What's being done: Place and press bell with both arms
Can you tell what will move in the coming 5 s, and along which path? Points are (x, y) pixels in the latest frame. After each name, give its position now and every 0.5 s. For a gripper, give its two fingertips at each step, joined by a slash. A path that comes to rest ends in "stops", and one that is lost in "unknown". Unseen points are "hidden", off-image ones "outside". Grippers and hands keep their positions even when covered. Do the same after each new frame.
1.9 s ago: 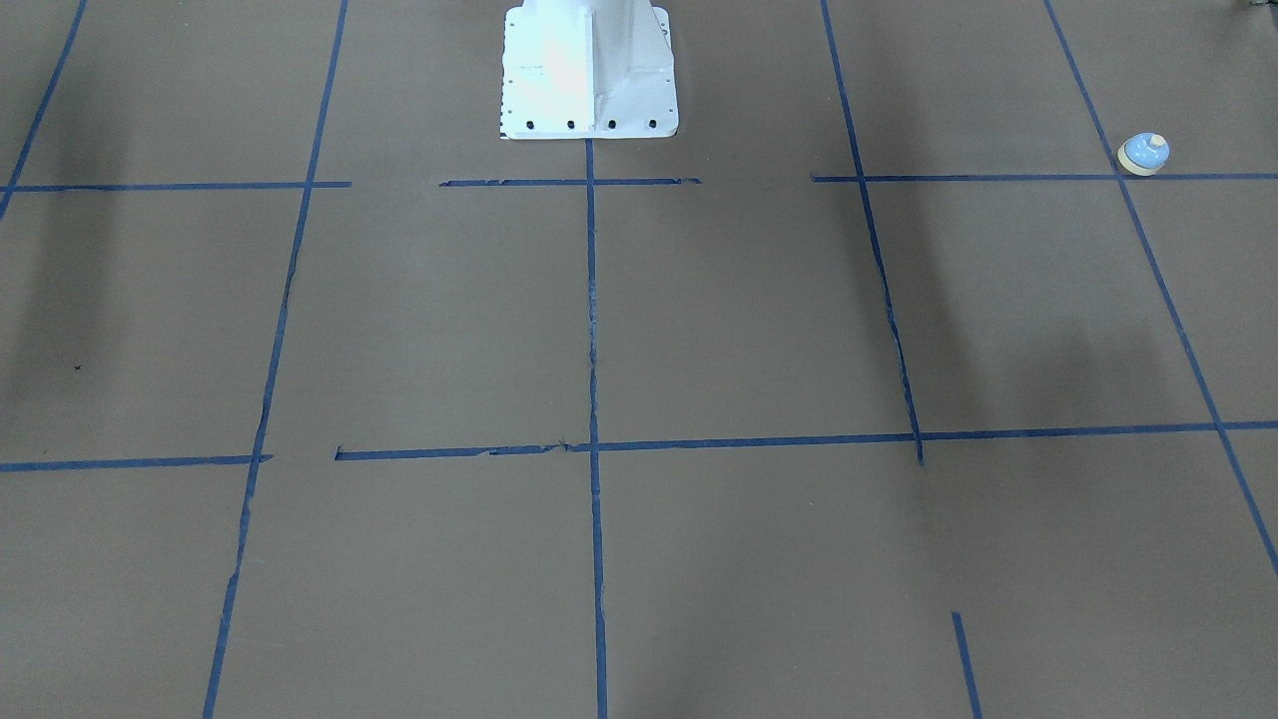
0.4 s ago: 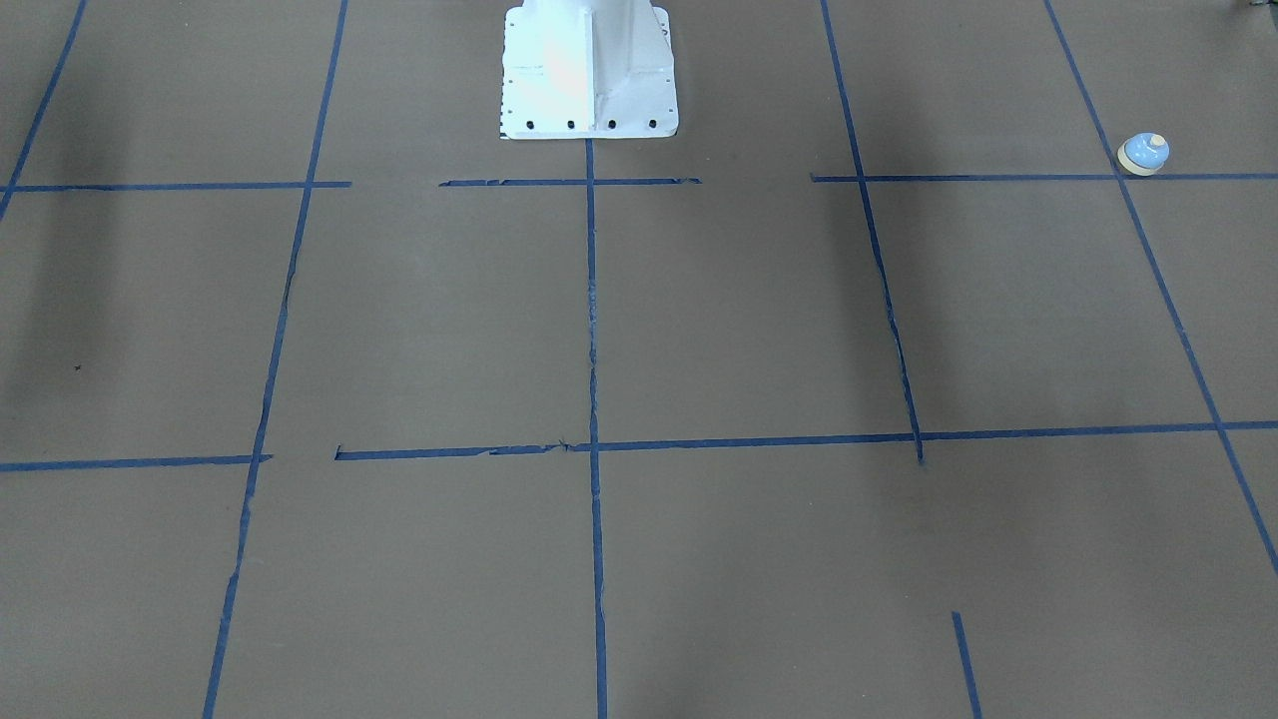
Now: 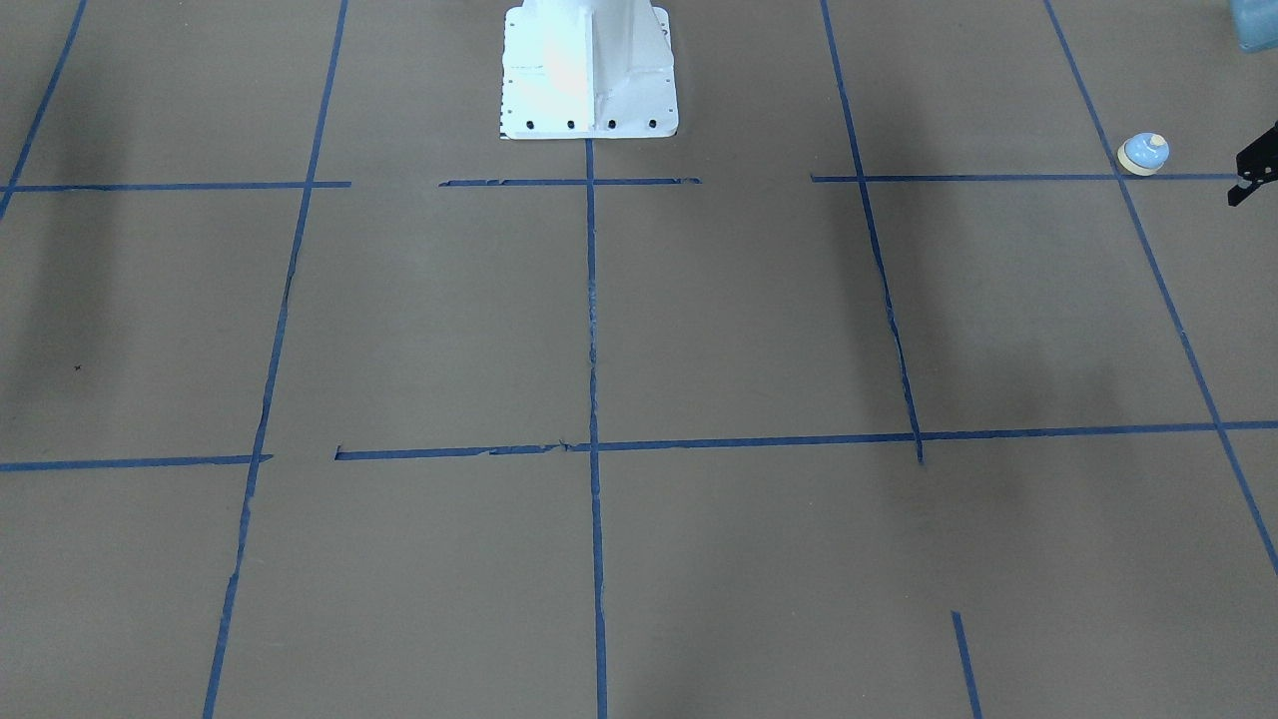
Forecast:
small blue bell: (1142, 154) (1142, 154) (1142, 154) (1142, 154) (1142, 154) (1142, 154) (1141, 155) (1139, 157) (1131, 179) (1094, 214) (967, 242)
robot's left gripper: outside/(1239, 200) (1241, 224)/(1171, 204) (1196, 201)/(1133, 185) (1184, 168)/(1125, 153) (1179, 158)/(1122, 143) (1179, 155)/(1122, 140) (1178, 155)/(1122, 140) (1165, 156)/(1126, 145) (1157, 177)/(1115, 166) (1119, 221)/(1076, 213) (1054, 283)/(1010, 276)

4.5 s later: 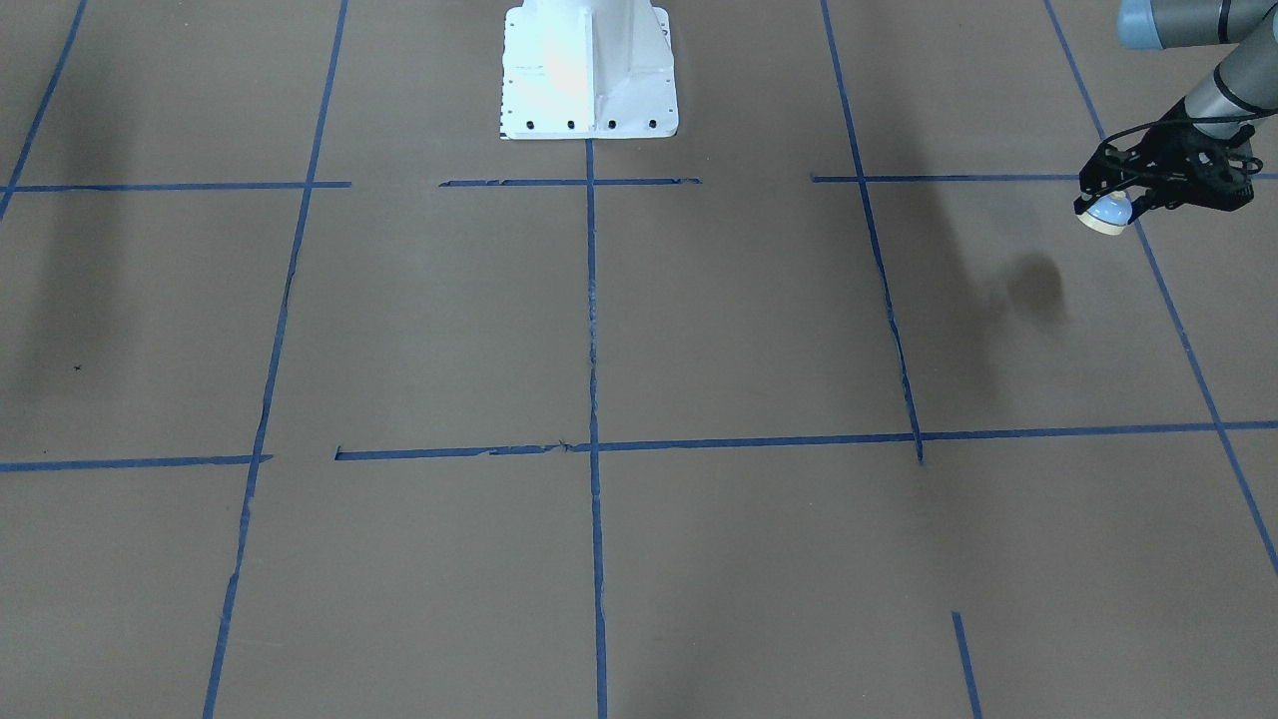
small blue bell: (1104, 212) (977, 239) (850, 267) (733, 297) (683, 337) (633, 377) (596, 408) stops
robot's left gripper: (1123, 217)/(1080, 208) (1061, 277)/(1016, 270) (901, 299)/(855, 297) (739, 289)/(691, 294) (640, 348)/(591, 359) (618, 387)/(570, 398) (618, 385)/(567, 397) (622, 379)/(554, 394) (635, 368)/(563, 381) (770, 347)/(697, 349) (1001, 339)/(924, 323)

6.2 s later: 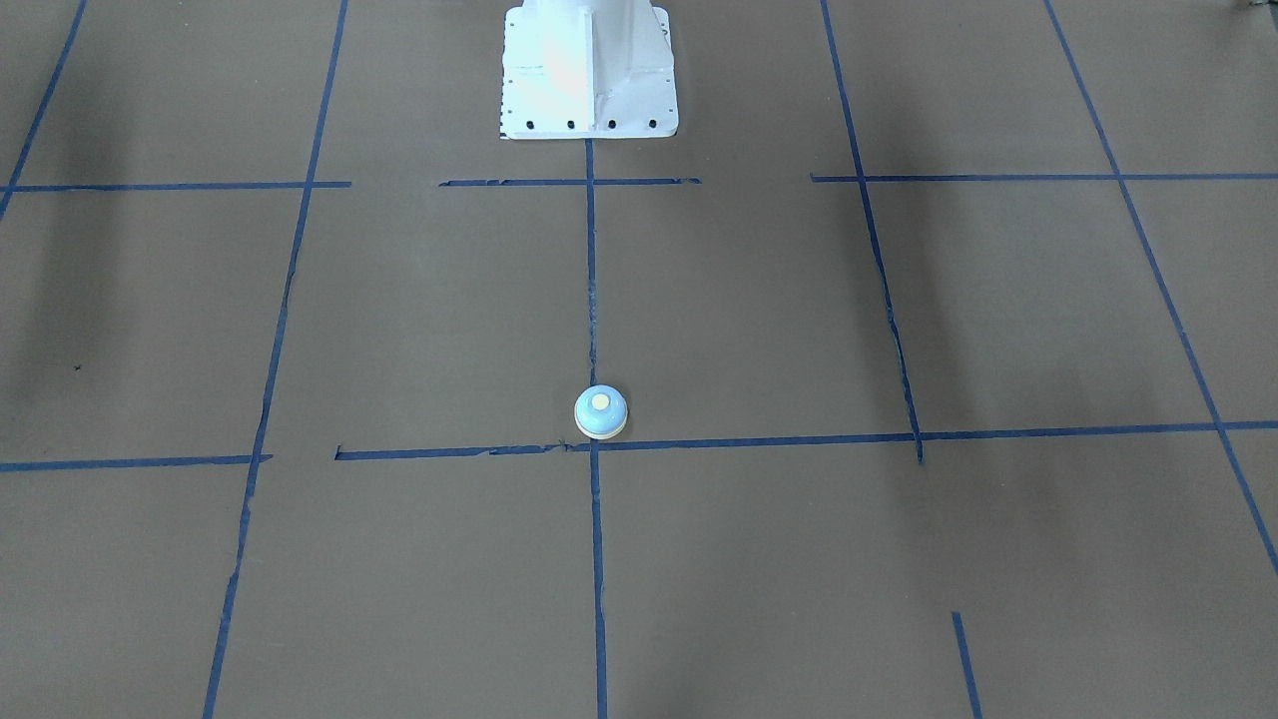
robot's right gripper: outside outside outside (181, 269)/(93, 283) (439, 291)/(358, 303) (597, 344)/(538, 348) (616, 382)/(615, 382) (597, 406)/(597, 406) stops

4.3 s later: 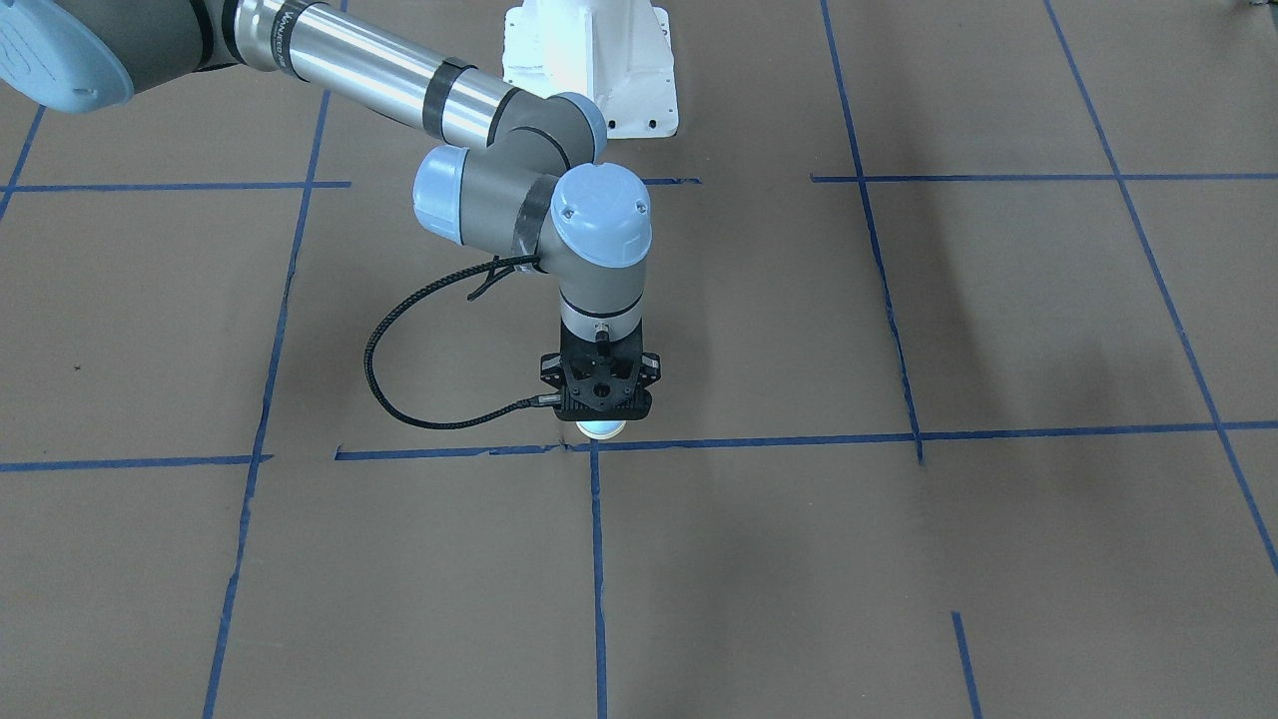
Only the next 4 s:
robot's right gripper: (601, 407)/(601, 407) (600, 405)/(600, 405) (617, 400)/(617, 400) (612, 411)/(596, 412) (478, 411)/(397, 426) (254, 377)/(161, 408) (34, 332)/outside outside outside

